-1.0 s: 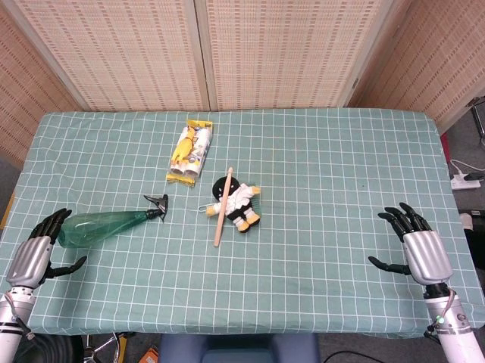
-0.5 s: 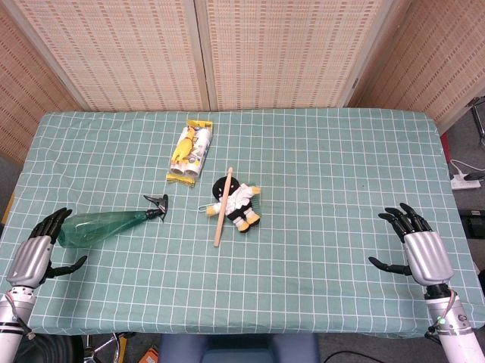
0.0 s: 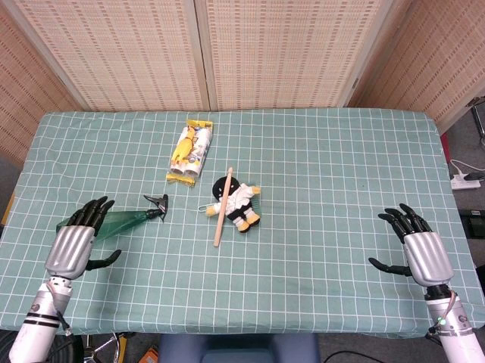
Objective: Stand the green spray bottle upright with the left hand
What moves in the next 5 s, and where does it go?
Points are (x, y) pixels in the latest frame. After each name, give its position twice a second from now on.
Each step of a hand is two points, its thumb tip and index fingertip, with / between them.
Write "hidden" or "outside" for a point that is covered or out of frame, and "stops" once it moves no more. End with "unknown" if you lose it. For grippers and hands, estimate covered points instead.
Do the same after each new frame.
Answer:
green spray bottle: (106, 225) (106, 225) (106, 225) (106, 225) (106, 225) (107, 225) (111, 216) (114, 184) (107, 154) (105, 142) (120, 157)
left hand: (120, 250)/(114, 201) (134, 226)/(133, 185) (139, 223)/(136, 183) (142, 222)/(141, 191) (142, 220)/(138, 188) (142, 219)/(139, 191) (146, 202)/(142, 183) (138, 172)/(127, 150) (115, 142)/(97, 125) (106, 130)/(91, 117) (124, 150)/(112, 134)
right hand: (369, 259)/(378, 216) (370, 260)/(378, 215) (370, 260)/(379, 214) (370, 260)/(379, 214) (370, 260)/(379, 214) (370, 259)/(379, 213) (370, 259)/(379, 213) (370, 259)/(379, 213) (371, 257)/(381, 211) (374, 254)/(386, 210) (374, 253)/(386, 209)

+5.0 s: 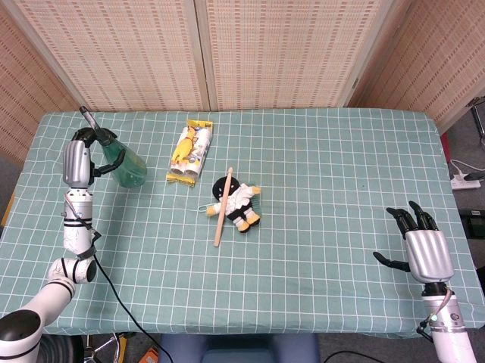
green spray bottle: (120, 157) (126, 166) (130, 172) (130, 174) (131, 179) stops
left hand: (124, 150)/(112, 134) (126, 154)/(116, 140) (129, 162)/(123, 144) (131, 166)/(123, 142) (136, 175)/(127, 145) (136, 181)/(123, 142) (133, 183)/(121, 145) (131, 185)/(117, 144) (132, 194)/(118, 148) (121, 197)/(107, 151) (83, 200)/(67, 159)
right hand: (374, 253)/(386, 209) (373, 253)/(386, 209) (372, 252)/(385, 209) (371, 252)/(383, 208) (370, 252)/(382, 209) (369, 253)/(381, 210) (369, 253)/(381, 210) (369, 253)/(381, 210) (368, 253)/(380, 211) (367, 253)/(378, 212) (364, 256)/(374, 214)

